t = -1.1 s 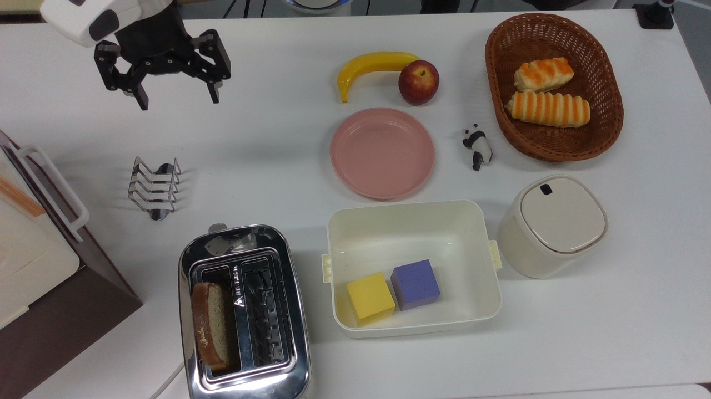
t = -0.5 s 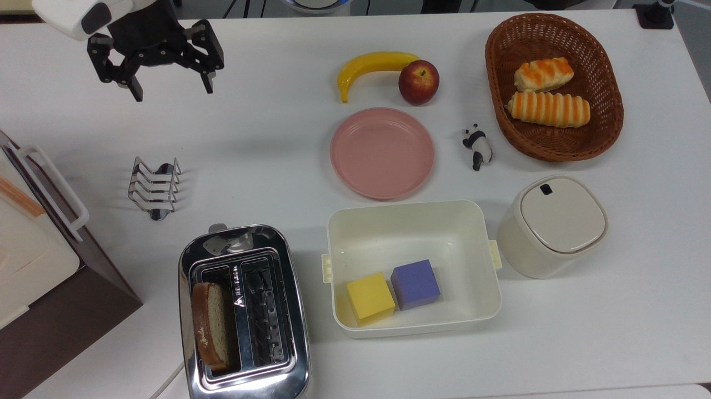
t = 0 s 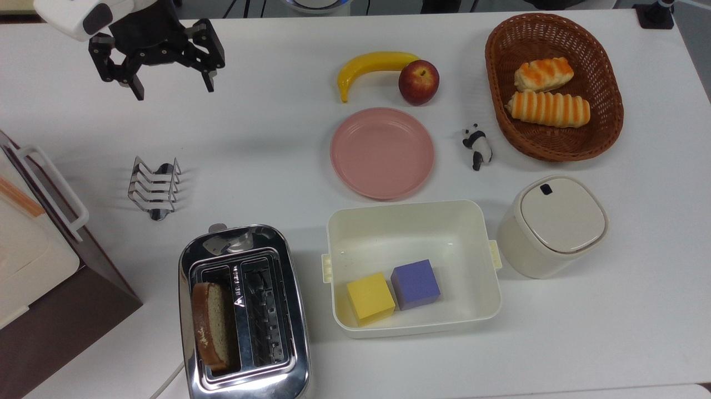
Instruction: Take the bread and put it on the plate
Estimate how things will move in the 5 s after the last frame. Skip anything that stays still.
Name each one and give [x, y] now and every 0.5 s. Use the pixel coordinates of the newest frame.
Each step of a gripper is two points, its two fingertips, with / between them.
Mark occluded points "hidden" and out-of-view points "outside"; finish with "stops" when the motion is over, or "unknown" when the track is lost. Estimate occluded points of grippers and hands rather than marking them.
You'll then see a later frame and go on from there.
gripper: [145, 95]/[208, 88] [145, 95]/[208, 88] [145, 95]/[208, 88] [145, 96]/[209, 88] [146, 96]/[210, 88] [148, 98]/[211, 91] [138, 131]/[205, 126] [133, 185]/[203, 186] [175, 259]/[242, 264] [183, 288]/[240, 293] [202, 297]/[211, 298]

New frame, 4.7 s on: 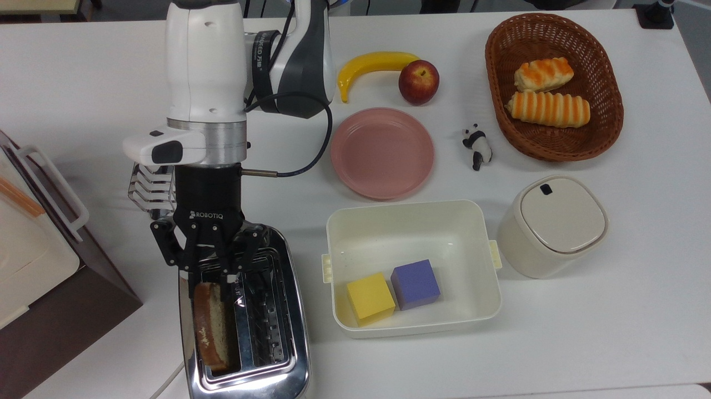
slice of bread: [220, 321] [213, 316] [188, 267] [262, 151] [349, 125] [386, 128] [405, 138] [404, 142] [392, 145] [369, 153] [355, 157]
gripper: [195, 295]/[225, 298] [193, 293]/[202, 294] [164, 221]/[172, 222] [237, 117]/[244, 116] [333, 108]/[339, 107] [382, 116]/[387, 114] [402, 128]/[407, 127] [401, 133]/[406, 132] [381, 138]/[392, 135] [346, 141]/[365, 136] [328, 140]/[378, 126]

